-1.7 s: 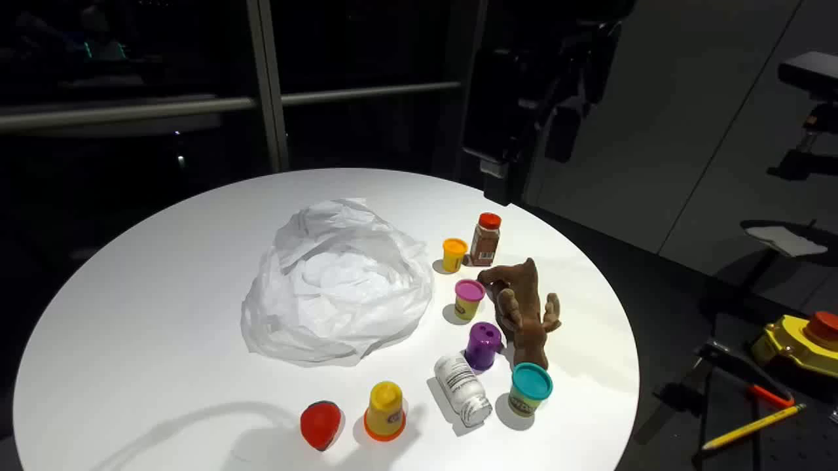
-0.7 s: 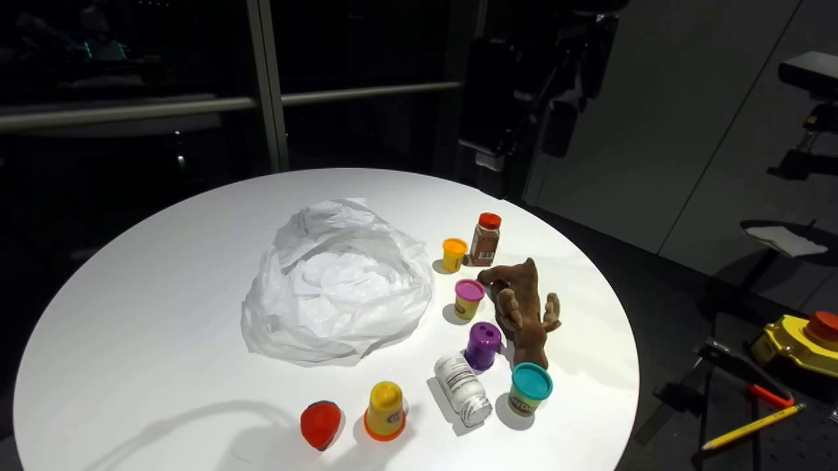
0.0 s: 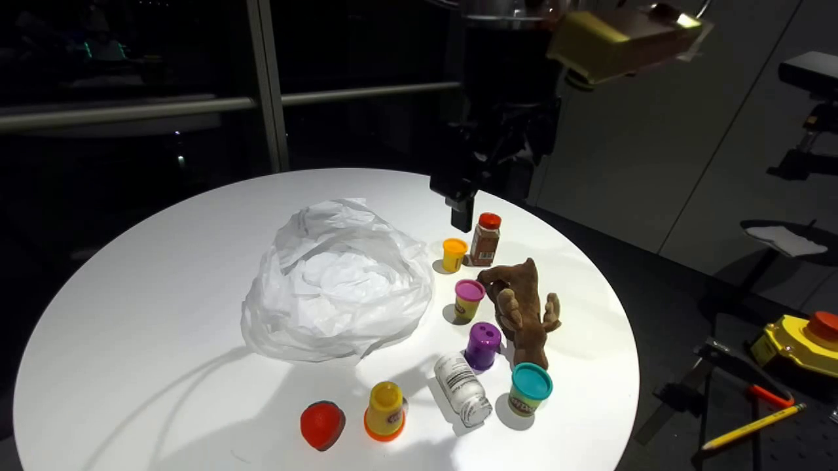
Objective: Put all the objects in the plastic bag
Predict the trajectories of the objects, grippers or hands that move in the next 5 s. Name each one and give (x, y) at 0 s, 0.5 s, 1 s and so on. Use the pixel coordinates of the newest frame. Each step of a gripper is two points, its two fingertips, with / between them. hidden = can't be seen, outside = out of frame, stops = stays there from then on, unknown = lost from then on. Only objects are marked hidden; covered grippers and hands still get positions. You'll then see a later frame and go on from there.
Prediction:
small orange-lidded Play-Doh tub: (453, 255) (453, 255) (453, 255) (453, 255) (453, 255) (453, 255) (454, 256) (447, 257) (407, 257) (368, 258) (356, 262)
gripper: (515, 196)/(464, 226) (492, 229)/(449, 252) (467, 242)/(427, 261) (447, 233)/(415, 257) (452, 221)/(429, 247) (459, 226)/(441, 252) (461, 238)/(448, 261) (460, 244)/(452, 259) (424, 207)/(414, 224) (372, 233)/(358, 254) (357, 257)/(343, 278)

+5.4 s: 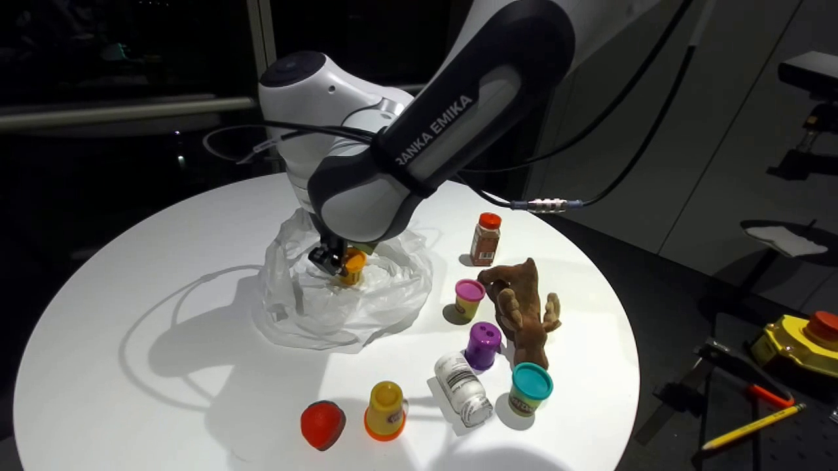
red-capped spice jar: (486, 241) (486, 241) (486, 241) (486, 241) (486, 241) (486, 241) (486, 241) (486, 241) (484, 238) (452, 210) (410, 199)
gripper: (359, 250)/(344, 273) (366, 206)/(339, 241) (438, 180)/(408, 210) (506, 197)/(469, 217) (519, 208)/(474, 217) (514, 212)/(470, 210) (515, 221)/(471, 218) (509, 228)/(475, 226) (501, 229)/(478, 227) (477, 192)/(452, 193) (427, 181)/(397, 184)

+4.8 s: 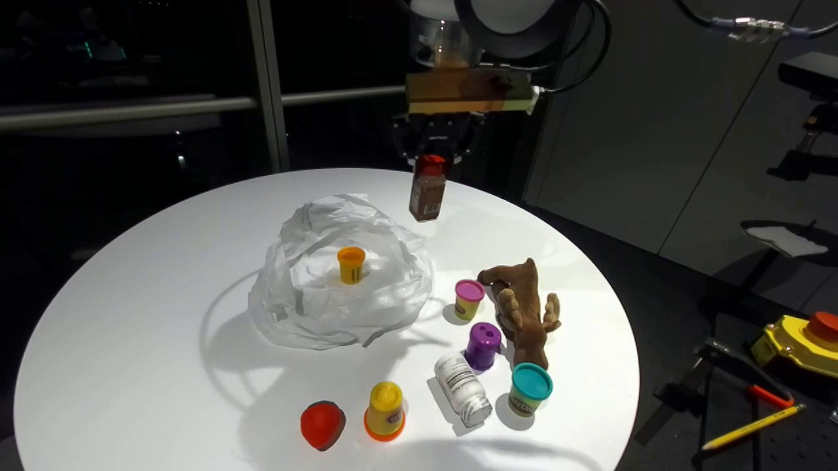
red-capped spice jar: (427, 188) (395, 217) (388, 232) (389, 231) (393, 237) stops
small pink-lidded Play-Doh tub: (467, 300) (467, 300) (467, 300) (467, 300) (467, 300) (467, 300) (467, 300) (468, 300) (468, 300) (462, 295) (430, 263)
gripper: (445, 173)/(417, 175) (413, 204)/(384, 209) (400, 219)/(374, 226) (406, 218)/(382, 224) (411, 226)/(388, 231) (412, 200)/(368, 209) (438, 175)/(390, 187) (483, 241)/(442, 260) (490, 286)/(453, 310) (481, 294)/(460, 308) (453, 257)/(431, 269)

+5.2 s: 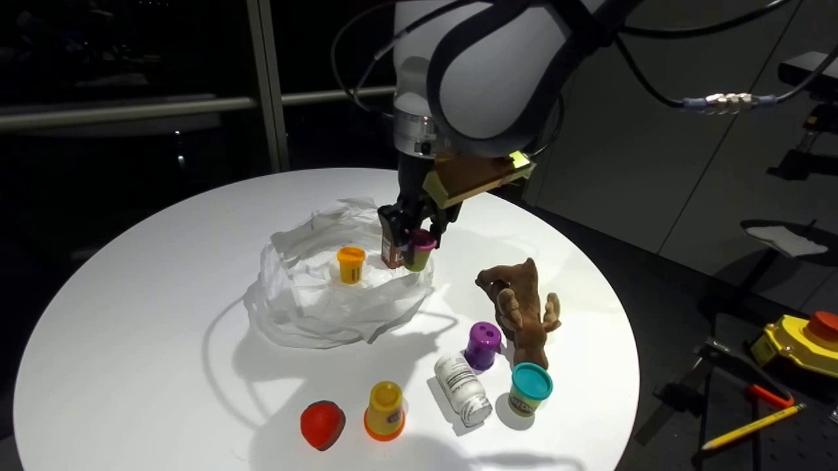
small pink-lidded Play-Doh tub: (418, 250) (392, 260) (388, 264) (385, 267) stops
purple plastic shaker: (482, 345) (482, 345) (482, 345) (482, 345) (482, 345) (482, 345) (482, 345) (482, 345) (482, 345) (481, 342) (475, 327)
gripper: (432, 246)/(408, 258) (405, 255)/(382, 267) (397, 262)/(375, 274) (398, 246)/(361, 266) (423, 206)/(378, 228) (493, 272)/(450, 301) (508, 311)/(471, 343) (516, 324)/(480, 353) (503, 327)/(465, 353) (491, 334)/(465, 352) (483, 314)/(463, 328)

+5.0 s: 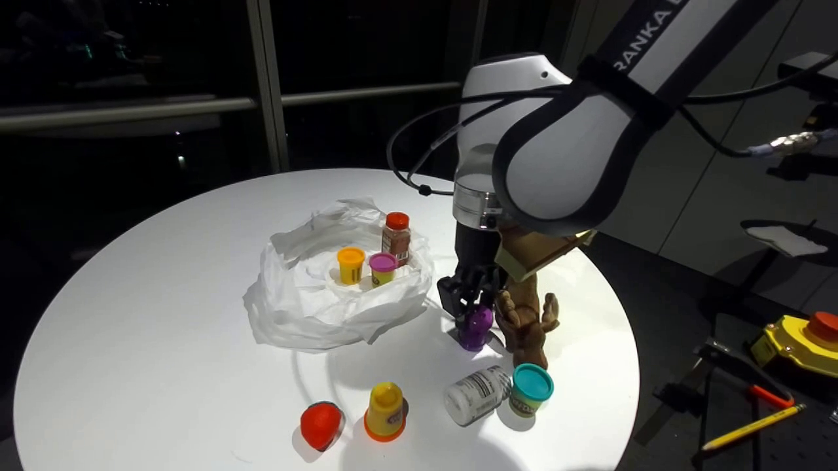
purple plastic shaker: (475, 327) (421, 289) (379, 279) (354, 279) (351, 288) stops
large yellow Play-Doh tub with orange lid: (385, 411) (385, 411) (385, 411) (385, 411) (385, 411) (385, 411) (385, 411) (385, 411) (385, 411) (386, 411) (381, 392)
gripper: (483, 314)/(463, 328) (432, 277)/(409, 289) (386, 263)/(361, 273) (363, 273)/(338, 283) (359, 264)/(314, 281) (355, 232)/(299, 250) (416, 304)/(359, 336) (428, 350)/(371, 390) (429, 374)/(373, 418) (422, 388)/(367, 433) (403, 399)/(373, 423)

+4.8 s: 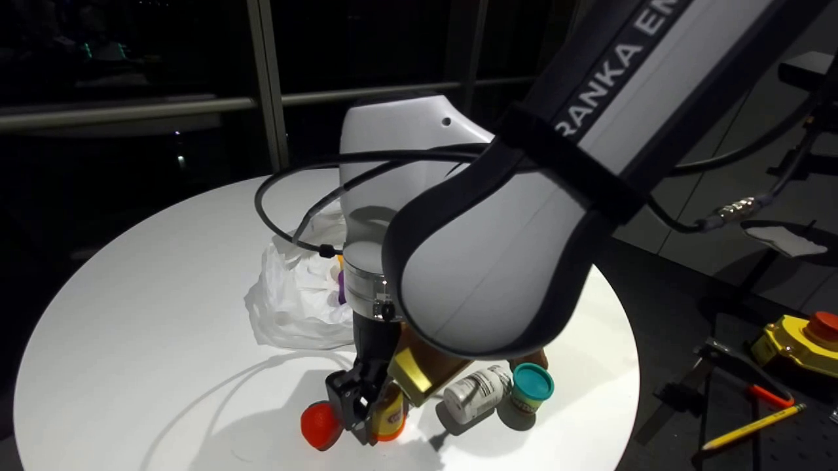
large yellow Play-Doh tub with orange lid: (386, 412) (374, 361) (358, 324) (337, 308) (316, 292) hidden hidden hidden hidden hidden hidden
gripper: (409, 398)/(366, 434) (398, 373)/(375, 392) (358, 289)/(333, 303) (343, 271)/(321, 280) (324, 276)/(301, 285) (321, 272)/(281, 288) (308, 246)/(248, 267) (347, 327)/(279, 363) (353, 386)/(279, 427) (368, 395)/(297, 432) (371, 403)/(301, 440)

